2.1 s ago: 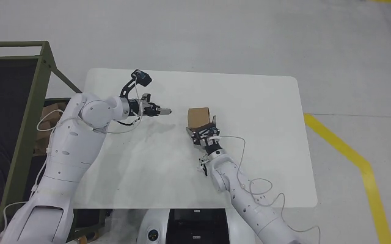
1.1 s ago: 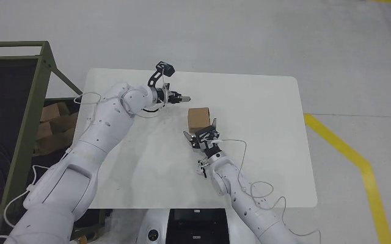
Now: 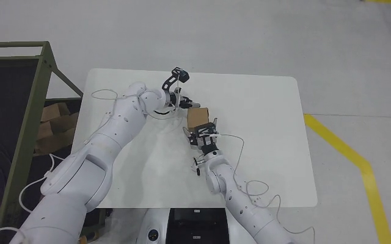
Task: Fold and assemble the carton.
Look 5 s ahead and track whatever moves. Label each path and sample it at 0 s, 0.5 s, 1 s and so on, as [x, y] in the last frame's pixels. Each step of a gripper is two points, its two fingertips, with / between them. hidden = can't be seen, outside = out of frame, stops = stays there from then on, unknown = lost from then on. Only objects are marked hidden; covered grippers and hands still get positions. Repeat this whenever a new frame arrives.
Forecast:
brown cardboard carton: [198, 120] [198, 121] [205, 119] [211, 118] [218, 117] [224, 116] [231, 114] [237, 113] [244, 112] [251, 110] [257, 109]
robot's left gripper: [178, 96]/[199, 109] [178, 97]/[199, 110] [178, 98]/[199, 111] [178, 97]/[199, 110] [173, 83]/[195, 92] [175, 70]/[190, 78] [178, 79]/[178, 80] [177, 80]/[177, 81] [151, 56]/[159, 89] [139, 57]/[153, 98] [119, 50]/[136, 95]
robot's right gripper: [182, 129]/[213, 119] [182, 125]/[213, 118] [183, 123]/[211, 117] [185, 122]/[212, 117] [188, 120]/[215, 114] [191, 120]/[218, 114] [192, 120]/[220, 112] [191, 120]/[219, 111] [192, 113]/[221, 102] [191, 112]/[220, 97] [199, 102]/[229, 82]

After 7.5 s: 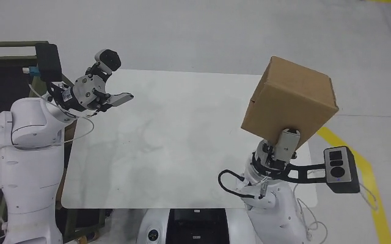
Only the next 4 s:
brown cardboard carton: [290, 102] [221, 110] [216, 111] [205, 123] [194, 136] [183, 148] [190, 140] [187, 136] [187, 136]
robot's left gripper: [116, 54]/[133, 99] [116, 54]/[133, 99] [116, 53]/[133, 99] [109, 46]/[129, 90] stops
robot's right gripper: [291, 144]/[294, 84] [195, 151]/[251, 93] [190, 150]/[246, 93] [180, 154]/[222, 100] [171, 168]/[199, 123] [169, 163]/[192, 137] [177, 150]/[200, 132] [175, 153]/[203, 131] [169, 157]/[198, 132]

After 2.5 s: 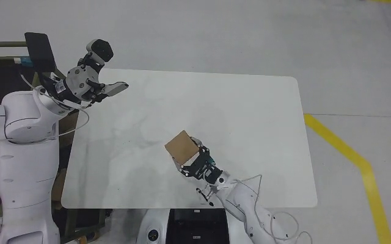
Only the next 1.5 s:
brown cardboard carton: [183, 148] [190, 140] [187, 136] [187, 136]
robot's right gripper: [169, 163]/[192, 137] [177, 150]/[200, 132] [175, 153]/[203, 131] [169, 157]/[198, 132]

